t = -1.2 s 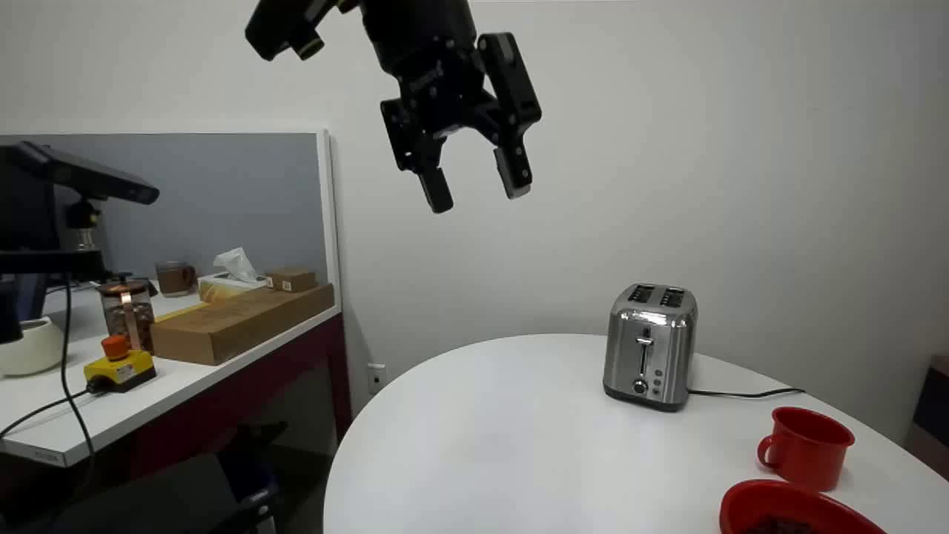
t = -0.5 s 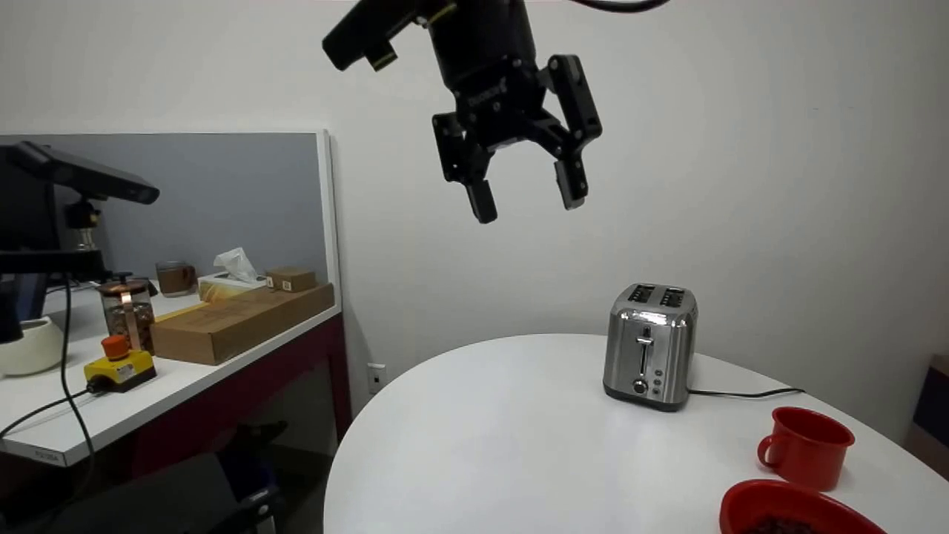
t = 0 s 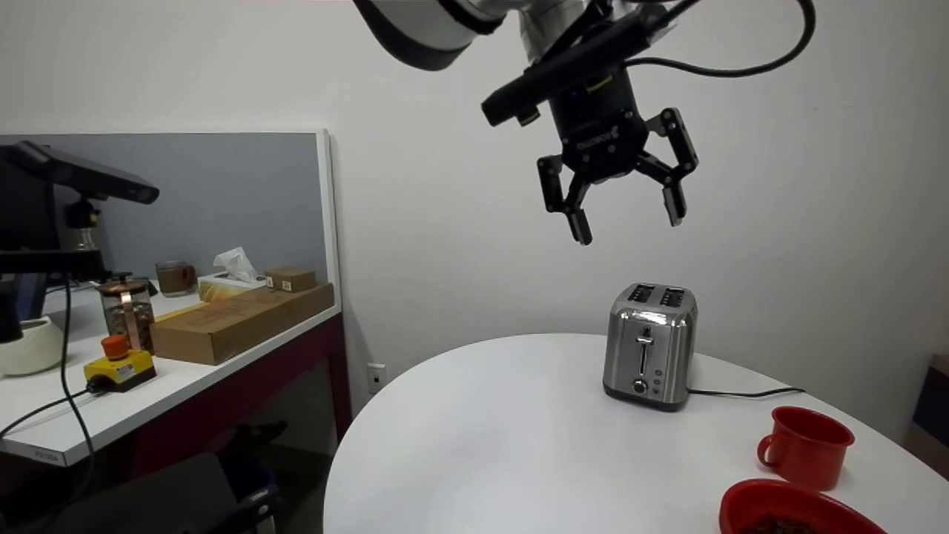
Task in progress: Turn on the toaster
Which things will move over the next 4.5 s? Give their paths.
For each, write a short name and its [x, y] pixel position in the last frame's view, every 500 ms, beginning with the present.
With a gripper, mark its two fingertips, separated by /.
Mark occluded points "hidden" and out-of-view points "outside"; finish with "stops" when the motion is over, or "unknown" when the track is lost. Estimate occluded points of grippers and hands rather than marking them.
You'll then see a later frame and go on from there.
toaster lever: [645, 340] [645, 340] [645, 340] [644, 344] [644, 349] [643, 355] [642, 363] stops
gripper: [676, 225]/[593, 245] [690, 245]/[623, 259] [677, 274]/[643, 280] [658, 307]/[657, 307] [655, 333]/[654, 333] [650, 355]/[649, 355] [656, 376]/[655, 376] [676, 378]/[655, 377] [670, 363]/[621, 353] [641, 347]/[586, 334]

